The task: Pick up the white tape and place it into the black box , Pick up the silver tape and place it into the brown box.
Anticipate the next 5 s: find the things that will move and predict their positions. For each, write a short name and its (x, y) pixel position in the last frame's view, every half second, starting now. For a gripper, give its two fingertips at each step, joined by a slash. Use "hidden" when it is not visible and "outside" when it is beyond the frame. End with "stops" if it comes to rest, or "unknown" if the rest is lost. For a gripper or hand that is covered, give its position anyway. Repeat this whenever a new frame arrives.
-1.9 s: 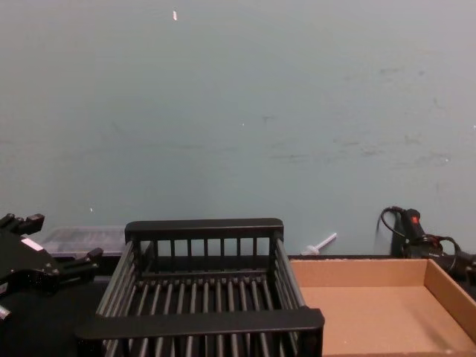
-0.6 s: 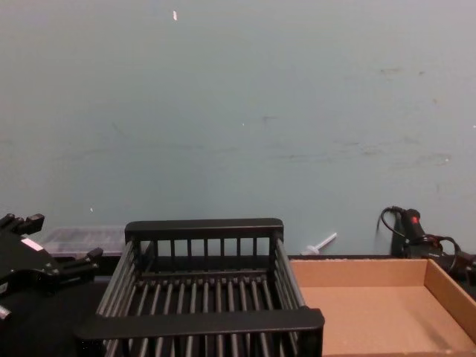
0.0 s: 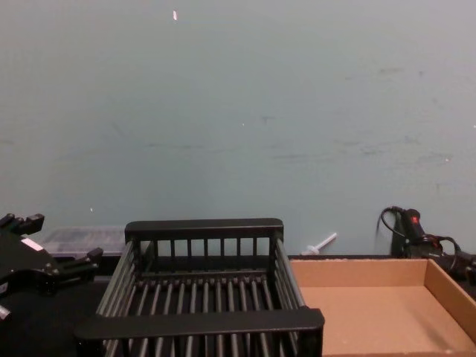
right gripper: (468, 273)/(475, 245) (468, 273)/(475, 245) (469, 278)/(475, 250) (462, 288)/(475, 258) (468, 333)/(475, 300) outside outside outside outside outside outside

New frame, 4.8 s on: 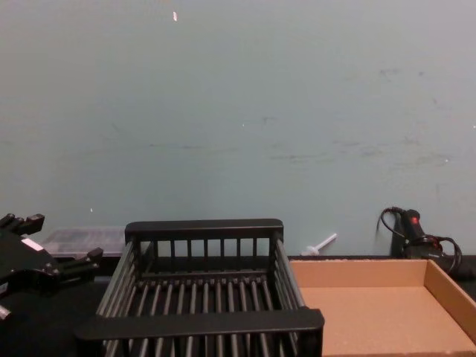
white tape roll: hidden hidden hidden hidden (454, 302) (407, 244) (339, 218) (275, 217) (239, 242) (242, 268) (241, 297)
right gripper: outside outside outside outside (474, 242)/(475, 234) (432, 218)/(438, 210) (359, 194)/(368, 186) (294, 193)/(302, 185) (256, 212)/(265, 204) (251, 215)/(266, 202) (240, 222)/(274, 196)

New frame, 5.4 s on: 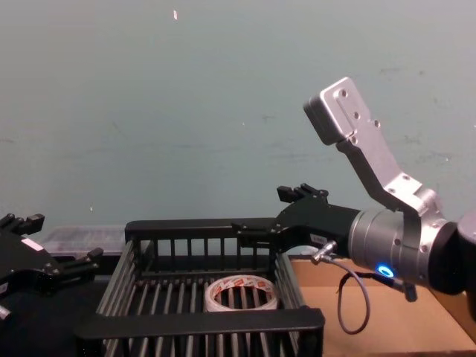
right gripper: (234, 228)/(280, 193) (260, 218)/(307, 184) (286, 209)/(334, 176) (349, 253)/(400, 217) (376, 341)/(425, 300) (387, 356)/(436, 356) outside outside outside outside outside

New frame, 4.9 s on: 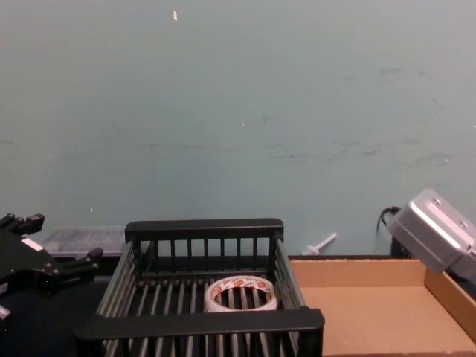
silver tape roll: hidden hidden hidden hidden (397, 260) (381, 255) (363, 267) (359, 280) (362, 294) (364, 306) (364, 306)
right gripper: outside outside outside (395, 343)/(402, 335) (400, 271)/(407, 262) (388, 238)/(397, 230) (369, 252)/(381, 245) (361, 260)/(379, 251) (353, 264)/(387, 250) (346, 267)/(394, 248) (354, 258)/(402, 238)

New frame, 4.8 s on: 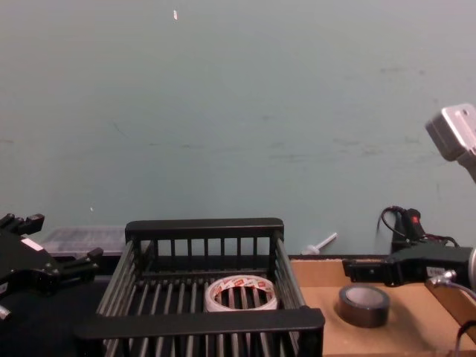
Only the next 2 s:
right gripper: (346, 267)/(394, 248) (365, 245)/(414, 222) (400, 260)/(453, 222) (408, 271)/(464, 237) (407, 273)/(463, 240)

